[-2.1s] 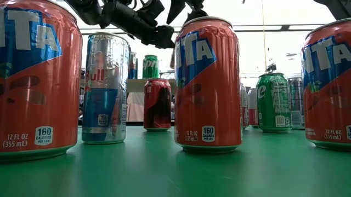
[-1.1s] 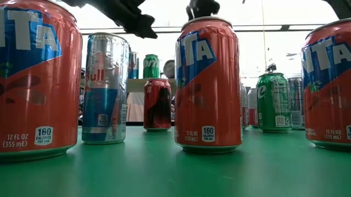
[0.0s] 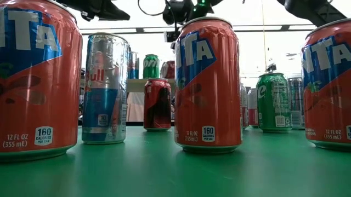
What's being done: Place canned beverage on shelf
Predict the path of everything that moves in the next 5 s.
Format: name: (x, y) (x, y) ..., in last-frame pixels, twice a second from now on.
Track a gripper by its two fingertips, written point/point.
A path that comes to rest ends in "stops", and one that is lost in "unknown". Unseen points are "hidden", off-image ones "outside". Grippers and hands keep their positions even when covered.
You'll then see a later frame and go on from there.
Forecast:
red Coca-Cola can: (174, 70) (174, 70) (164, 48) (167, 50) (174, 54) (179, 56) (174, 56) (169, 55) (168, 57) (170, 59) (171, 60)
robot's left gripper: (129, 17)/(129, 17) (129, 18)/(129, 17) (129, 16)/(129, 16) (128, 17)/(128, 17) (128, 16)/(129, 16) (128, 16)/(129, 16) (129, 14)/(129, 14) (124, 12)/(124, 12) (118, 13)/(118, 13) stops
robot's right gripper: (186, 76)/(178, 73) (182, 77)/(177, 75) (162, 43)/(161, 49) (157, 48)/(164, 52) (165, 55)/(179, 57) (169, 58)/(183, 61) (173, 54)/(187, 59) (158, 54)/(173, 59) (159, 58)/(174, 62) (159, 61)/(176, 65) (160, 62)/(178, 65)

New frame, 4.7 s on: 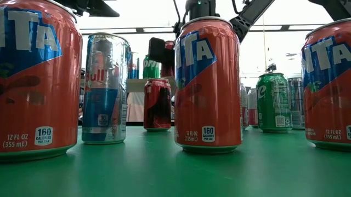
red Coca-Cola can: (171, 60) (171, 61) (171, 61) (171, 61) (171, 61) (171, 61) (171, 61) (172, 61) (175, 61) (182, 62) hidden
robot's right gripper: (159, 61)/(177, 65) (159, 59)/(177, 61) (158, 41)/(177, 39) (147, 10)/(166, 6) (132, 9)/(145, 20) (153, 37)/(156, 39) (159, 43)/(159, 43) (163, 48)/(163, 48) (165, 51)/(165, 51) (173, 55)/(173, 55) (177, 57)/(177, 57)

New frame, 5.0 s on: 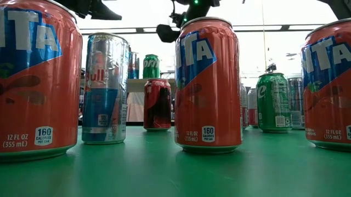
robot's right gripper: (177, 57)/(177, 57) (180, 60)/(180, 60) (174, 53)/(174, 53) (181, 47)/(181, 47) (183, 50)/(183, 50) (184, 53)/(184, 53) (187, 58)/(187, 58) (182, 57)/(182, 57) (182, 55)/(182, 55) (184, 65)/(184, 65) (185, 66)/(185, 66)

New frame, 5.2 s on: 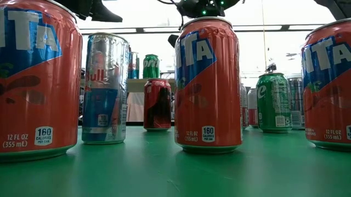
robot's left gripper: (122, 20)/(122, 20) (122, 20)/(122, 20) (122, 20)/(122, 20) (124, 17)/(124, 17) (127, 14)/(127, 14) (129, 21)/(129, 21) (134, 35)/(134, 35) (127, 25)/(127, 25) (122, 23)/(122, 23) (119, 21)/(111, 11) (124, 37)/(107, 19)
robot's right gripper: (185, 66)/(185, 66) (185, 65)/(185, 65) (176, 30)/(176, 30) outside outside (216, 19)/(216, 19) (211, 27)/(211, 27) (209, 26)/(209, 26) (199, 10)/(199, 10) (197, 4)/(197, 4) (202, 13)/(202, 13)

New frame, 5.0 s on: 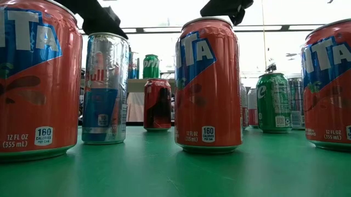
silver and blue Red Bull can: (105, 89) (106, 89) (106, 89) (106, 89) (107, 76) (111, 51) (117, 30) (122, 34) (125, 43) (124, 57) (127, 61)
robot's left gripper: (124, 37)/(107, 19) (124, 53)/(107, 38) (125, 60)/(110, 45) (120, 66)/(103, 52) (117, 59)/(103, 47) (120, 26)/(108, 13) (126, 13)/(116, 5) (127, 19)/(121, 15) (127, 32)/(126, 30) (125, 47)/(126, 44) (130, 52)/(131, 49)

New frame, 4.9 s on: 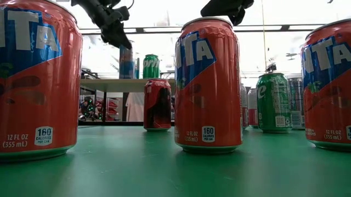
robot's left gripper: (129, 51)/(130, 48) (130, 53)/(131, 50) (128, 54)/(131, 51) (131, 57)/(134, 54) (130, 57)/(134, 54) (129, 58)/(134, 54) (127, 54)/(132, 50) (118, 38)/(123, 32) (114, 11)/outside (115, 16)/(112, 2) (121, 12)/outside
robot's right gripper: (203, 13)/(203, 13) (203, 13)/(203, 13) (203, 13)/(203, 13) (203, 13)/(203, 13) (203, 13)/(203, 13) (203, 13)/(203, 13) (203, 13)/(203, 13) (202, 12)/(202, 12) (196, 2)/(196, 2) (192, 9)/(192, 9) (196, 6)/(196, 6)

